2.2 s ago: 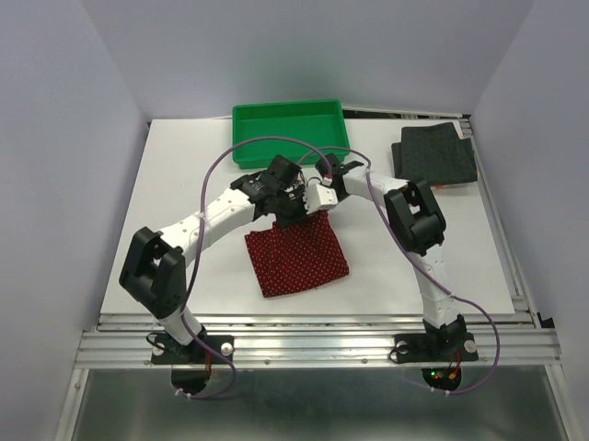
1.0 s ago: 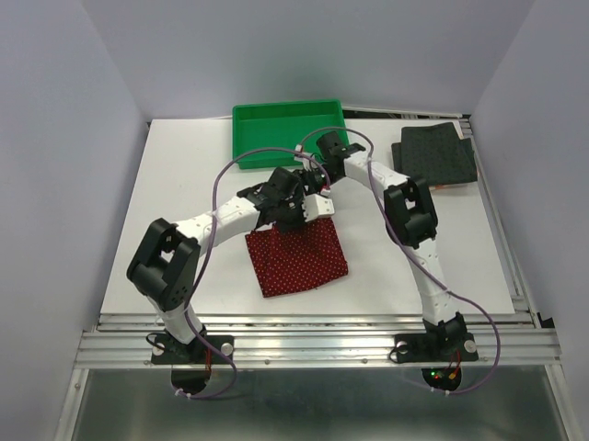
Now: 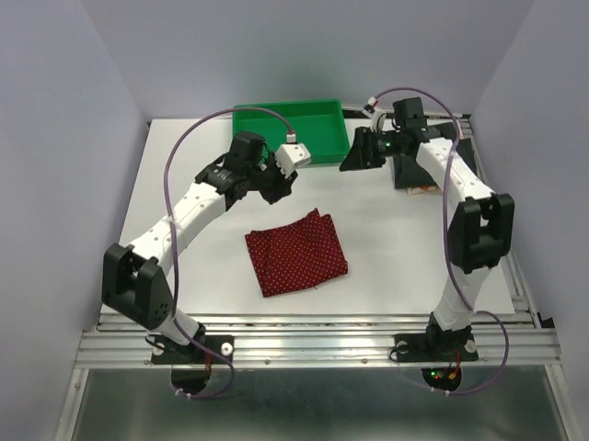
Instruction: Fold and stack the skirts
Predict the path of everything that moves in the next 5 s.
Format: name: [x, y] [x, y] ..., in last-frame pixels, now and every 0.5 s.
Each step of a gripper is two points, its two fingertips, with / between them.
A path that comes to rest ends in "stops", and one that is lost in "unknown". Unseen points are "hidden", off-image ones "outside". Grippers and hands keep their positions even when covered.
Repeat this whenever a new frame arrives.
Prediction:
red polka-dot skirt: [297, 255] [297, 256] [297, 249] [297, 240] [297, 240] [299, 235] [315, 216] [318, 212] [318, 212] [325, 212] [345, 191]
robot's left gripper: [289, 187]/[293, 194] [284, 238]/[287, 239] [279, 226]/[281, 226] [259, 206]/[277, 208] [243, 238]/[266, 234] [258, 237]/[272, 232] [279, 213]/[288, 210] [270, 220]/[286, 214] [278, 222]/[289, 219] [294, 223]/[294, 223] [316, 201]/[316, 201]
robot's right gripper: [339, 169]/[348, 169] [300, 221]/[306, 224] [309, 217]/[318, 218] [329, 190]/[348, 193] [330, 224]/[350, 232] [322, 226]/[337, 232] [347, 207]/[355, 211] [347, 200]/[365, 210] [342, 208]/[354, 214] [352, 209]/[353, 209] [369, 190]/[371, 190]

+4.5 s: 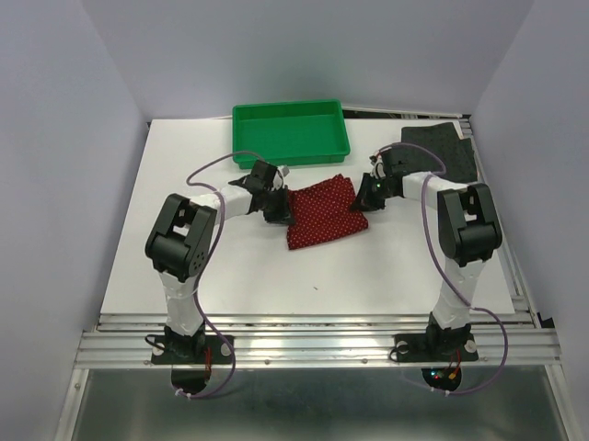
red polka-dot skirt: [325, 212] [345, 191] [380, 165] [427, 136] [435, 146] [440, 152] [445, 157] stops
robot's left gripper: [294, 223]/[294, 223] [316, 201]/[316, 201] [352, 165]/[352, 165] [395, 147]/[395, 147] [396, 158]/[396, 158] [368, 163]/[387, 168] [354, 143]/[371, 151] [288, 149]/[308, 153] [267, 160]/[286, 159] [270, 161]/[288, 159] [270, 164]/[288, 162]
robot's right gripper: [352, 209]/[353, 209] [370, 189]/[371, 190] [408, 147]/[410, 147] [468, 125]/[470, 125] [470, 146]/[471, 146] [483, 150]/[485, 150] [473, 136]/[501, 141] [381, 119]/[402, 105] [385, 159]/[396, 140] [393, 164]/[402, 143] [400, 153]/[403, 145]

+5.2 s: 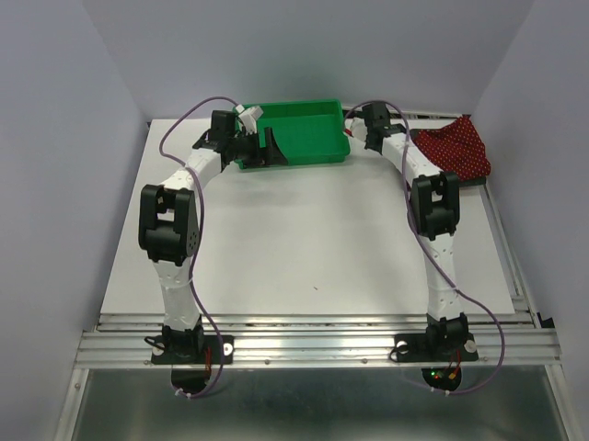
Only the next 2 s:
robot's left gripper: [269, 164]/[287, 162] [270, 164]/[288, 162] [270, 167]/[287, 164] [261, 159]/[281, 159] [226, 138]/[254, 146]
robot's right gripper: [403, 144]/[403, 144] [411, 137]/[411, 137] [419, 127]/[428, 122] [389, 136]/[415, 124] [377, 128]/[407, 120]

